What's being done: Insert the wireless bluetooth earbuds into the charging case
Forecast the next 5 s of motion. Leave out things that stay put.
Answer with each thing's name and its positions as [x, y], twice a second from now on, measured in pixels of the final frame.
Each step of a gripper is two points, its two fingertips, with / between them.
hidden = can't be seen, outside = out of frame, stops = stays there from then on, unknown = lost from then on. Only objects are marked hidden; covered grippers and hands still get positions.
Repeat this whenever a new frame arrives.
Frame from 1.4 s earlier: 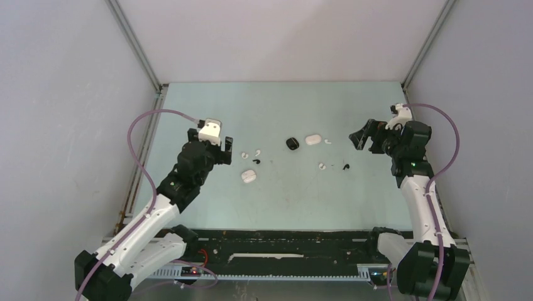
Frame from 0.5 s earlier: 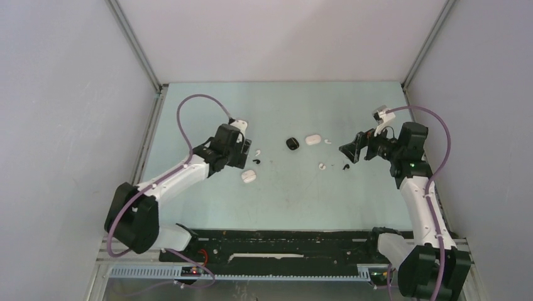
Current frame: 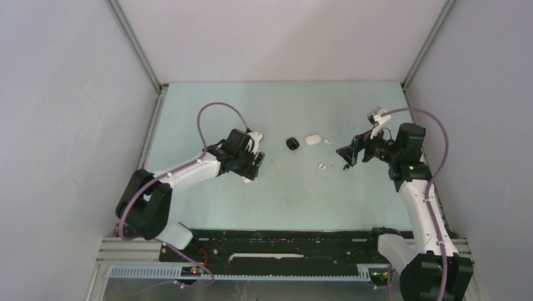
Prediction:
white charging case: [248, 176] hidden hidden hidden hidden [291, 203] [290, 205] [290, 205] [289, 205] [295, 191] [301, 180]
robot's left gripper: [242, 168]/[256, 175] [242, 170]/[255, 179] [242, 173]/[252, 181] [261, 176]/[268, 182] [289, 198]/[291, 202] [289, 205]/[290, 207] [289, 206]/[290, 207] [290, 206]/[291, 208] [289, 208]/[290, 208] [281, 185]/[285, 191] [277, 180]/[286, 193]
robot's right gripper: [337, 150]/[353, 138] [336, 151]/[352, 139] [334, 152]/[350, 140] [334, 156]/[347, 143] [314, 189]/[314, 178] [309, 201]/[306, 184] [300, 207]/[295, 194] [296, 209]/[292, 199] [293, 206]/[292, 203] [299, 190]/[299, 187] [306, 177]/[306, 175]

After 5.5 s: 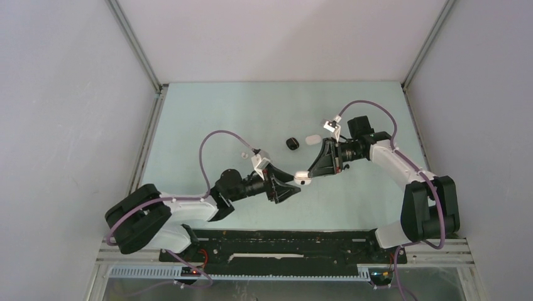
white charging case: [302, 178] [304, 177] [306, 177] [306, 177] [306, 180] [307, 186] [307, 187] [307, 188] [308, 188] [304, 186] [294, 184]
robot's left gripper: [295, 177]/[300, 188] [303, 178]/[306, 185] [305, 179]/[306, 183] [307, 181]/[308, 184] [308, 185]/[308, 188] [307, 189]/[308, 191] [307, 190]/[307, 192] [306, 193]/[307, 196] [308, 195]/[308, 198] [306, 190]/[307, 192] [289, 189]/[290, 192]
robot's right gripper: [308, 174]/[307, 173] [309, 172]/[309, 172] [310, 173]/[310, 172] [310, 173]/[310, 172] [310, 173]/[309, 169] [309, 179]/[307, 169] [307, 184]/[306, 174] [308, 180]/[307, 174] [310, 177]/[309, 171] [333, 155]/[333, 149] [341, 137]/[344, 135]

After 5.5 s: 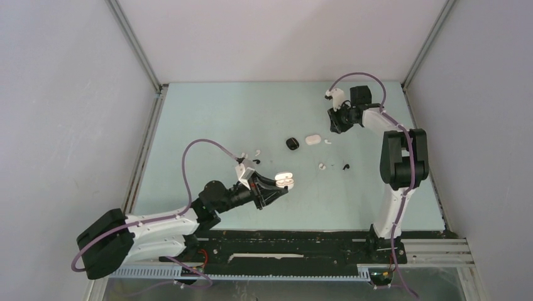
white earbud: [327, 141] hidden hidden hidden hidden hidden hidden hidden hidden [292, 173] [287, 175]
robot's right gripper: [331, 130]/[334, 127] [329, 136]/[332, 133] [329, 144]/[332, 140] [327, 143]/[330, 139] [324, 141]/[327, 137] [325, 141]/[327, 139] [332, 151]/[333, 149] [330, 126]/[331, 122] [306, 143]/[306, 139] [296, 174]/[295, 172] [287, 178]/[286, 176]

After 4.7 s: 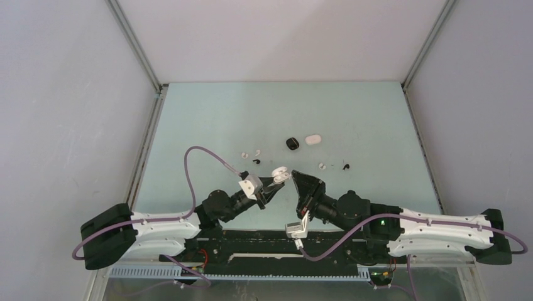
robot's right gripper: [292, 175]/[291, 173] [284, 180]/[283, 178] [280, 179]/[279, 178] [277, 179]/[276, 177] [278, 180]/[276, 179] [276, 180]/[274, 179] [275, 181]/[273, 180] [274, 182]/[273, 181] [276, 184]/[271, 181] [277, 187]/[270, 180] [287, 195]/[274, 177]

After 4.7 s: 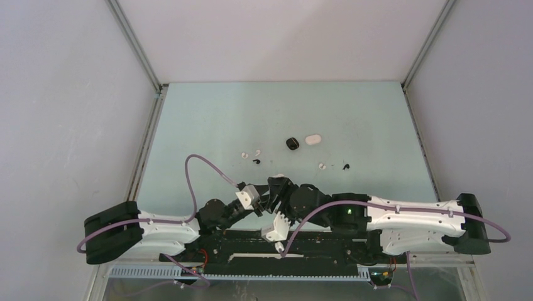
white charging case: [278, 180] [278, 181] [280, 182] [285, 183] [278, 181] [264, 177] [257, 176] stops
white earbud: hidden [281, 182] [284, 183] [289, 184] [283, 182] [269, 178] [261, 177] stops
robot's left gripper: [279, 186]/[281, 189] [278, 183]/[280, 186] [285, 188]/[287, 192] [292, 189]/[294, 193] [270, 179]/[273, 182] [258, 178]/[260, 181] [259, 181]/[262, 184] stops
robot's right gripper: [278, 189]/[268, 180] [297, 186]/[286, 162] [309, 182]/[309, 153] [303, 182]/[302, 160] [294, 157]/[299, 148] [258, 147]/[268, 141] [251, 142]/[262, 137] [255, 147]/[264, 143] [256, 149]/[264, 145] [258, 154]/[265, 150] [258, 155]/[264, 153]

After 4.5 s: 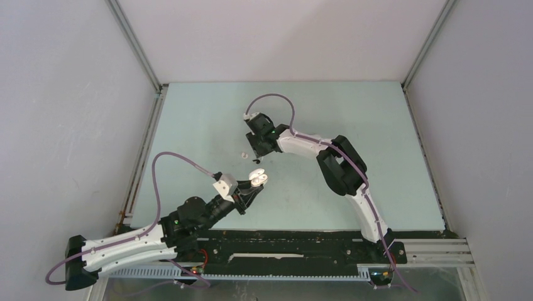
white charging case: [258, 177] [259, 177] [259, 178] [261, 180] [267, 181] [269, 175] stops
white earbud: [263, 178] [264, 178] [264, 179] [266, 181] [271, 182] [274, 176] [273, 172] [272, 170] [272, 172] stops
white earbud: hidden hidden hidden hidden hidden [300, 112] [289, 140] [279, 164] [277, 165] [274, 169] [273, 170]
robot's left gripper: [260, 183]/[263, 185] [261, 182]/[263, 185] [262, 184]/[265, 186] [262, 185]/[265, 188] [268, 187]/[270, 189] [272, 179]/[274, 181] [271, 175]/[274, 178] [270, 172]/[273, 175] [271, 174]/[274, 177] stops
robot's right gripper: [258, 154]/[265, 150] [258, 155]/[263, 153] [259, 156]/[262, 154] [269, 153]/[272, 151] [297, 115]/[301, 112] [302, 102]/[306, 98] [284, 149]/[287, 144] [277, 164]/[279, 159] [274, 167]/[276, 162] [272, 170]/[274, 165] [271, 172]/[273, 167]

